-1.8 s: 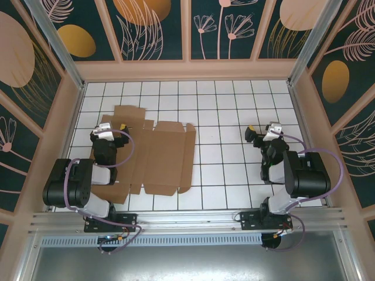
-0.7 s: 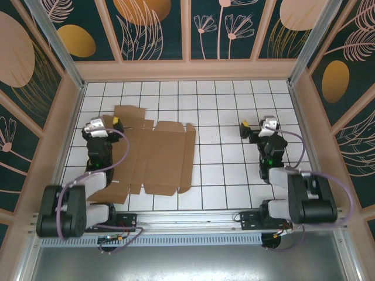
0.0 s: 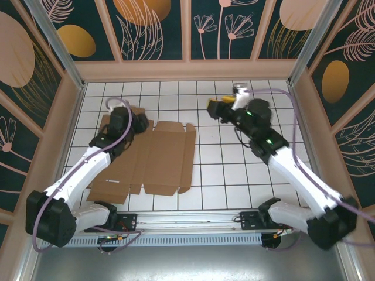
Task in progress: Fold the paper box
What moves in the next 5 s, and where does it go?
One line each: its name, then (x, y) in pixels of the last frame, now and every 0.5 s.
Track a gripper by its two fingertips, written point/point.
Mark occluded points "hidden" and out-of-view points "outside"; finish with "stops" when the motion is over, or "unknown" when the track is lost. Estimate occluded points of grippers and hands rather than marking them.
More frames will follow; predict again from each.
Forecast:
brown cardboard box: (139, 156) (139, 156) (141, 152) (152, 145) (164, 139) (175, 133) (179, 136) (184, 140) (184, 140) (183, 138) (181, 134)
robot's left gripper: (134, 121)/(143, 117) (127, 144)/(127, 143) (132, 142)/(132, 142) (168, 119)/(168, 119) (173, 110)/(177, 108) (163, 120)/(166, 118) (179, 122)/(182, 121) (178, 118)/(181, 116) (176, 134)/(179, 132) (173, 132)/(175, 130) (174, 128)/(176, 126)
robot's right gripper: (209, 101)/(222, 99) (179, 134)/(179, 134) (182, 137)/(183, 137) (198, 158)/(199, 157) (195, 143)/(199, 142) (195, 145)/(200, 144) (204, 157)/(210, 156) (213, 112)/(222, 113) (204, 123)/(212, 123) (206, 128)/(214, 128) (210, 135)/(217, 136)

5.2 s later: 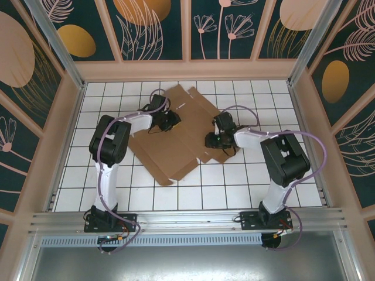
robot's left gripper: (176, 124)/(178, 121) (174, 122)/(178, 119) (181, 128)/(185, 126) (181, 128)/(184, 126) (181, 127)/(184, 126) (181, 127)/(184, 125) (181, 127)/(184, 125) (183, 127)/(186, 126) (183, 127)/(186, 126) (183, 128)/(187, 126) (176, 128)/(180, 126)
robot's right gripper: (208, 143)/(215, 143) (197, 142)/(211, 142) (214, 98)/(228, 101) (211, 112)/(221, 114) (213, 119)/(216, 120) (213, 120)/(215, 120) (214, 122)/(218, 121) (213, 124)/(220, 126) (211, 126)/(215, 129) (217, 125)/(219, 126) (219, 127)/(220, 127)

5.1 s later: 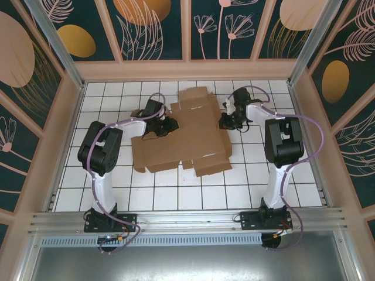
brown cardboard box: (184, 133) (188, 128) (186, 126) (181, 129) (184, 127) (187, 126) (185, 128) (181, 131) (178, 133) stops
robot's left gripper: (174, 129)/(177, 127) (168, 131)/(171, 129) (174, 131)/(176, 129) (176, 132)/(177, 130) (176, 132)/(178, 130) (176, 132)/(178, 131) (167, 115)/(170, 109) (171, 104)/(174, 97) (176, 100)/(178, 97) (177, 101)/(177, 101) (166, 105)/(166, 105)
robot's right gripper: (220, 127)/(221, 127) (222, 115)/(223, 115) (195, 109)/(198, 107) (182, 119)/(184, 117) (189, 116)/(192, 114) (206, 111)/(207, 109) (201, 110)/(201, 109) (199, 111)/(199, 110) (194, 113)/(194, 111) (184, 118)/(193, 106) (204, 94)/(217, 93)

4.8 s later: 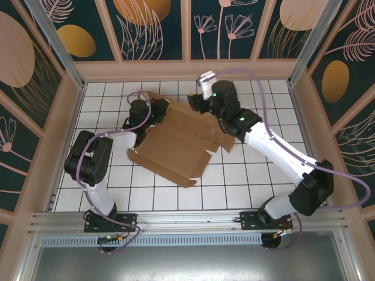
robot's left gripper: (169, 102)/(169, 102) (161, 104)/(161, 104) (161, 106)/(161, 106) (162, 105)/(162, 105) (162, 105)/(162, 105) (155, 105)/(155, 105) (156, 102)/(156, 102) (155, 103)/(155, 103) stops
robot's right gripper: (191, 95)/(205, 88) (205, 103)/(217, 107) (206, 110)/(217, 118) (201, 107)/(210, 117) (202, 108)/(206, 114) (209, 104)/(218, 110) (213, 129)/(219, 132) (210, 126)/(218, 128) (206, 130)/(214, 132) (207, 134)/(214, 136) (198, 131)/(202, 132)

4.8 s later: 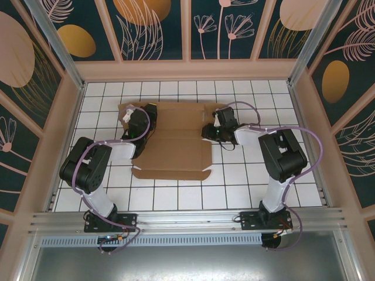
brown cardboard box: (172, 138) (171, 138) (170, 139) (170, 139) (170, 139) (170, 139) (170, 138) (169, 137) (168, 136) (167, 134) (165, 130)
robot's right gripper: (203, 133)/(208, 134) (195, 129)/(200, 130) (194, 128)/(200, 129) (192, 135)/(199, 135) (188, 133)/(193, 133) (185, 135)/(191, 135) (213, 107)/(224, 105) (233, 114)/(242, 111) (216, 121)/(222, 116) (207, 124)/(214, 117) (200, 120)/(207, 113)

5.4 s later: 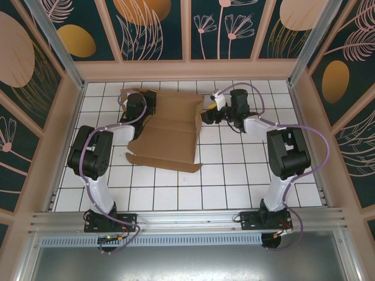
brown cardboard box: (164, 128) (164, 132) (163, 136) (163, 136) (165, 130) (166, 131) (167, 130) (168, 129) (172, 126) (173, 125) (183, 133)
robot's left gripper: (155, 93)/(155, 93) (156, 90)/(156, 90) (158, 96)/(158, 95) (157, 97)/(157, 97) (155, 97)/(155, 96) (156, 100)/(156, 100) (157, 98)/(157, 98) (156, 99)/(156, 99) (155, 100)/(155, 100) (156, 100)/(156, 100) (157, 106)/(160, 96)
robot's right gripper: (200, 114)/(208, 108) (202, 110)/(210, 107) (200, 114)/(206, 112) (198, 123)/(209, 118) (199, 129)/(210, 122) (200, 129)/(213, 121) (195, 123)/(209, 115) (199, 114)/(207, 111) (204, 108)/(206, 107) (205, 104)/(207, 104) (215, 107)/(216, 107)

